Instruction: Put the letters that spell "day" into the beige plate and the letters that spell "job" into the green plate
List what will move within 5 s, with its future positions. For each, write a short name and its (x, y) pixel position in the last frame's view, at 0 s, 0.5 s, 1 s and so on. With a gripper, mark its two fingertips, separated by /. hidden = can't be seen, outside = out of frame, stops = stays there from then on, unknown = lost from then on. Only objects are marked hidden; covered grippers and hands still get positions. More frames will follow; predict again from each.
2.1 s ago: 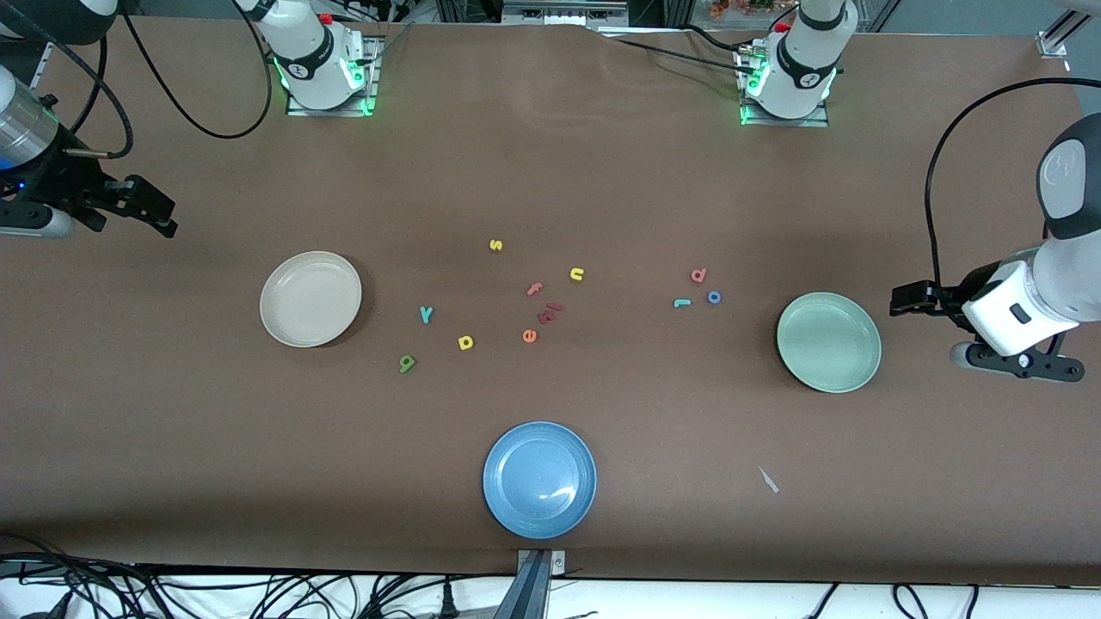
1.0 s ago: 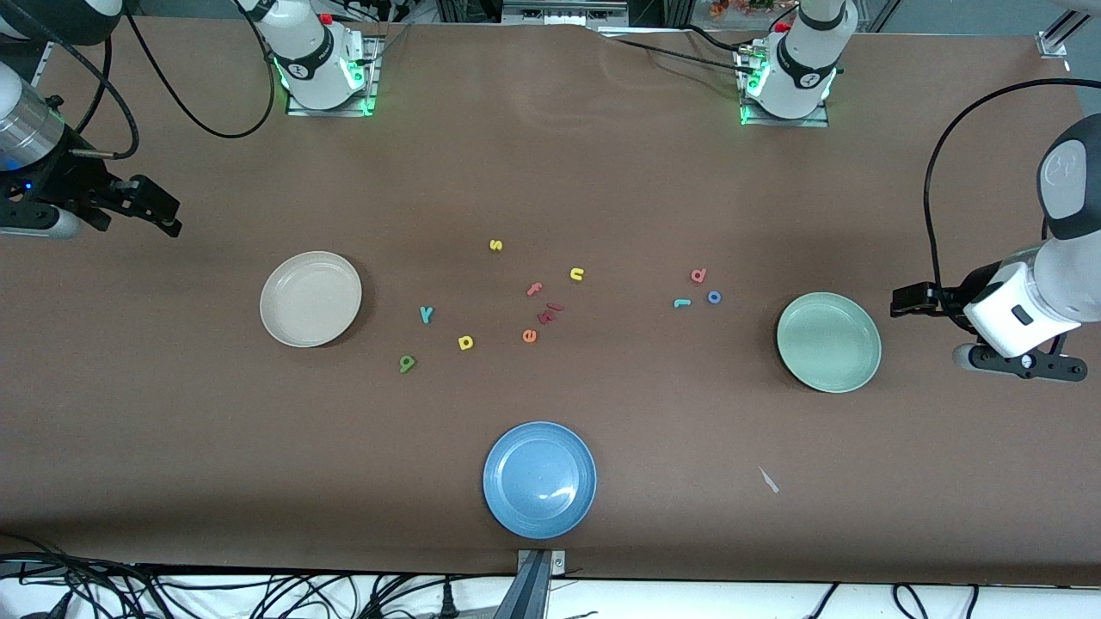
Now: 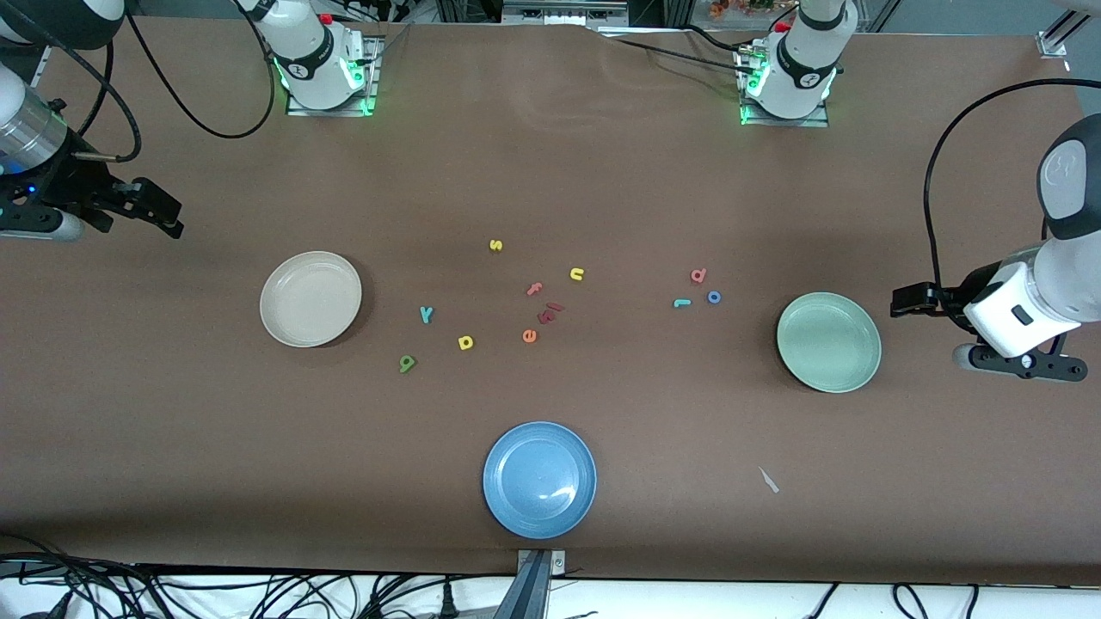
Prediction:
robot's right gripper: (114, 228)/(178, 234) (114, 231)/(178, 236) (114, 232)/(178, 237) (112, 234)/(176, 239) (113, 233)/(177, 238) (120, 227)/(183, 232) (134, 228)/(196, 232) (138, 227)/(200, 231) (145, 228)/(206, 232) (149, 229)/(209, 233) (200, 252)/(260, 250)

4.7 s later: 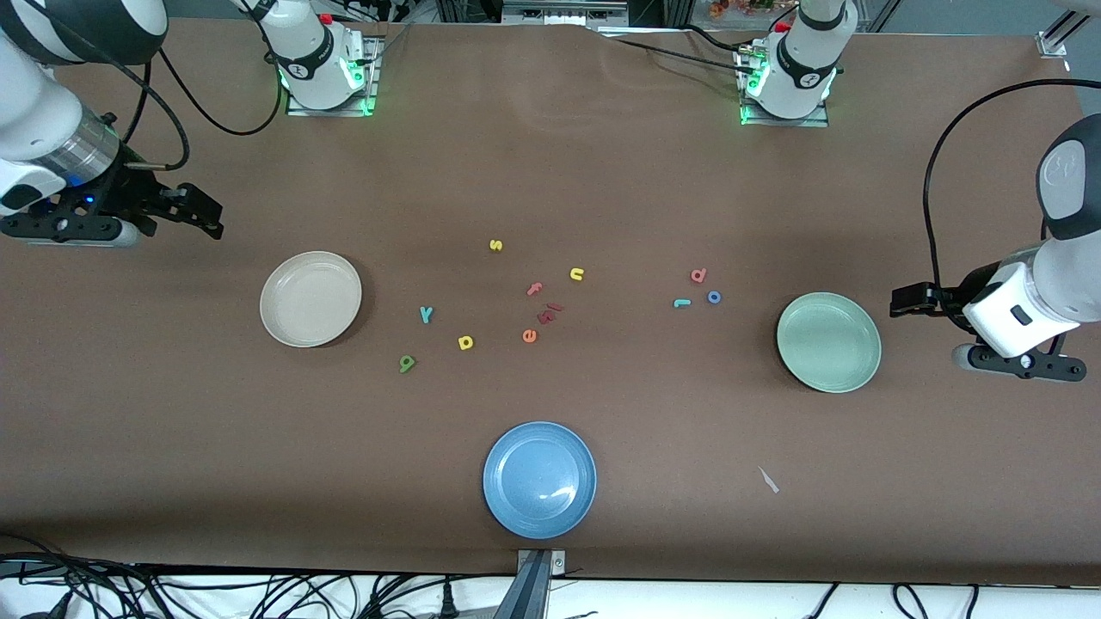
robot's left gripper: (893, 309)/(954, 316) (894, 307)/(955, 313) (894, 306)/(955, 313) (894, 306)/(955, 313) (893, 306)/(953, 313) (885, 305)/(945, 312) (876, 309)/(934, 312) (857, 313)/(910, 315) (816, 323)/(865, 320) (800, 324)/(845, 319) (783, 324)/(827, 317)
robot's right gripper: (157, 232)/(217, 234) (237, 270)/(293, 268) (315, 312)/(365, 317) (372, 343)/(409, 364) (395, 352)/(421, 374) (402, 357)/(415, 369) (382, 370)/(391, 378) (315, 336)/(326, 345) (314, 286)/(327, 298) (320, 291)/(349, 324) (407, 289)/(430, 326)

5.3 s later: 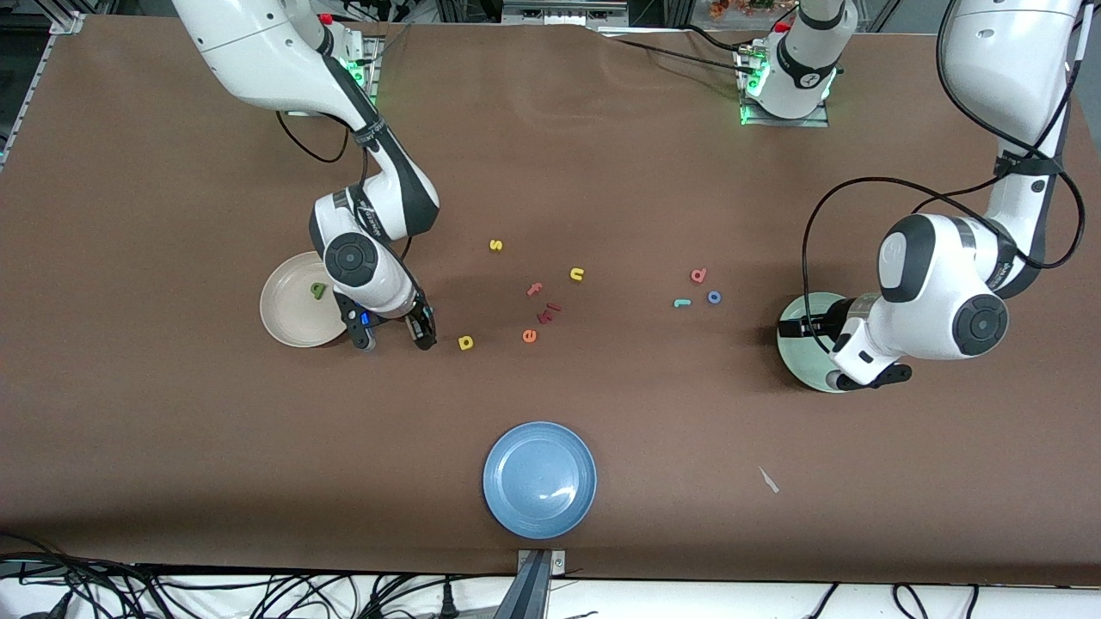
blue letter o: (714, 297) (714, 297) (714, 297) hidden hidden hidden hidden hidden hidden hidden (826, 315)
robot's left gripper: (778, 326)/(820, 318) (747, 337)/(787, 326) (699, 317)/(731, 308) (697, 300)/(722, 294) (702, 297)/(717, 293) (707, 293)/(718, 290) (794, 295)/(806, 293) (820, 304)/(832, 303) (808, 324)/(851, 319) (739, 326)/(784, 318) (673, 318)/(715, 304)
robot's right gripper: (414, 296)/(430, 334) (424, 298)/(433, 332) (426, 310)/(430, 327) (388, 314)/(393, 331) (300, 308)/(310, 323) (294, 285)/(305, 300) (287, 282)/(306, 307) (310, 283)/(338, 321) (404, 303)/(427, 340) (460, 323)/(475, 358) (460, 335)/(468, 353)

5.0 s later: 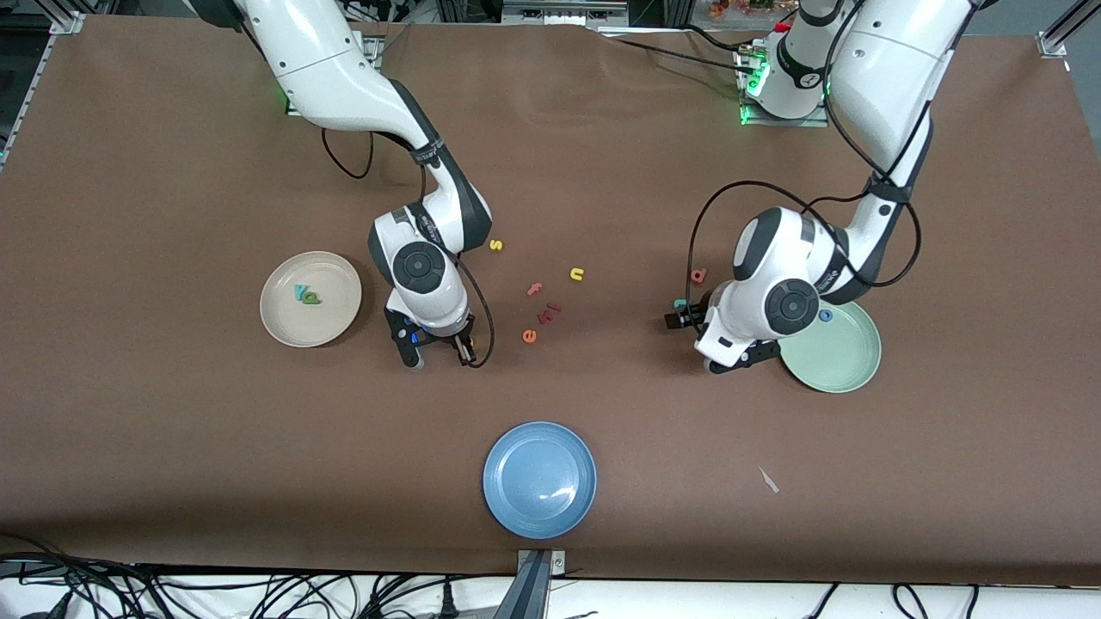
robot's left gripper: (670, 319)/(712, 305) (659, 315)/(695, 301) (659, 305)/(684, 295) (673, 291)/(678, 289) (714, 290)/(716, 290) (683, 278)/(709, 272) (674, 273)/(710, 266) (673, 274)/(702, 269) (677, 275)/(705, 271) (682, 274)/(698, 272) (688, 277)/(699, 275)
robot's right gripper: (461, 336)/(468, 352) (439, 337)/(445, 348) (330, 316)/(341, 326) (301, 276)/(315, 287) (286, 279)/(323, 308) (289, 295)/(332, 320) (311, 293)/(358, 312) (301, 269)/(354, 280) (279, 268)/(335, 269) (217, 284)/(277, 282) (137, 260)/(206, 256)

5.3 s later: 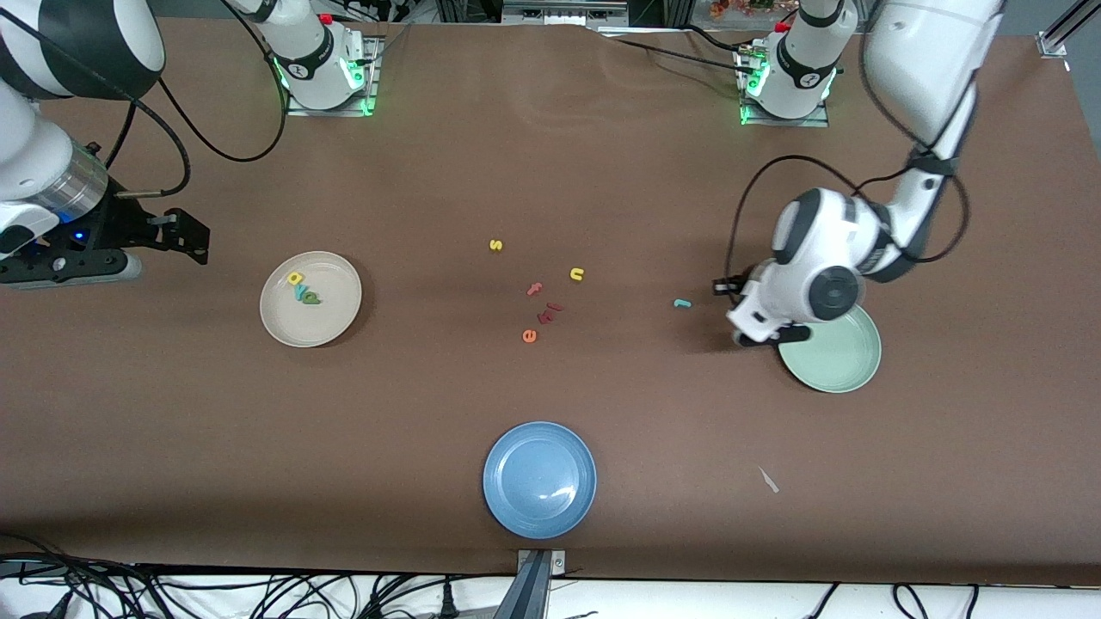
robot's left gripper: (721, 282)/(733, 281) (807, 298)/(820, 297) (789, 312)/(819, 309) (724, 321)/(769, 308) (667, 322)/(703, 305) (664, 317)/(694, 302) (663, 311)/(686, 299) (666, 303)/(682, 295) (677, 303)/(678, 303) (673, 313)/(692, 303) (671, 312)/(694, 304)

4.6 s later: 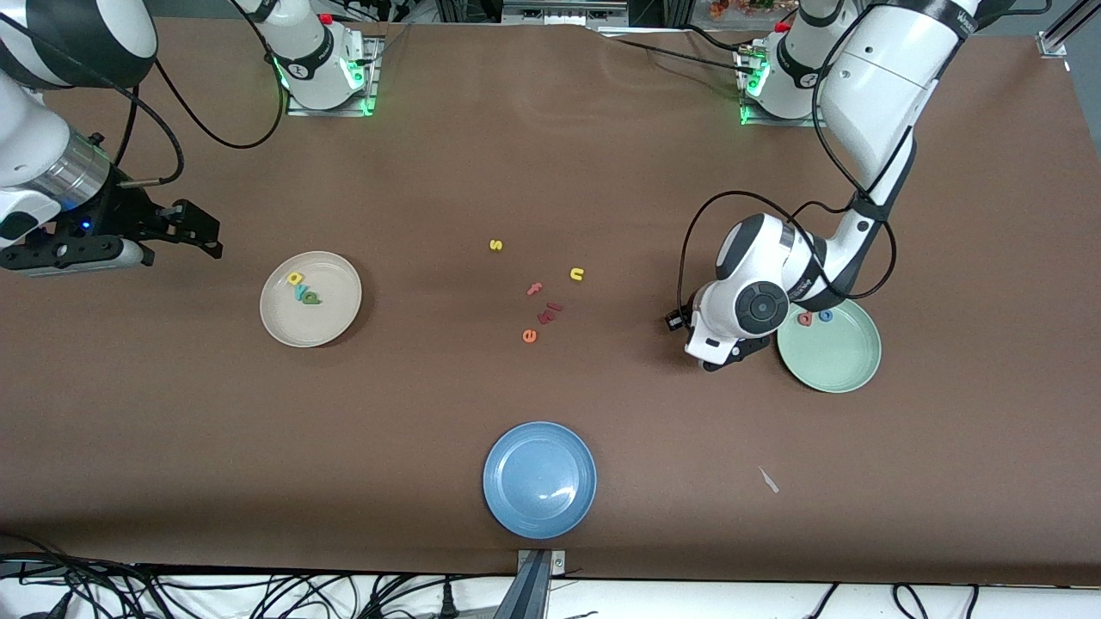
robot's left gripper: (673, 314)/(694, 304) (671, 311)/(693, 305) (672, 314)/(694, 310) (674, 315)/(694, 312) (683, 316)/(689, 315) (781, 311)/(786, 310) (821, 334)/(826, 333) (821, 359)/(850, 354) (886, 347)/(945, 338) (892, 335)/(954, 326) (880, 323)/(941, 315)
robot's right gripper: (156, 261)/(218, 254) (156, 260)/(217, 253) (156, 260)/(218, 253) (156, 259)/(218, 252) (156, 258)/(218, 252) (156, 258)/(218, 251) (152, 258)/(214, 252) (129, 258)/(191, 255) (96, 257)/(159, 257) (83, 256)/(148, 256) (90, 255)/(156, 253)

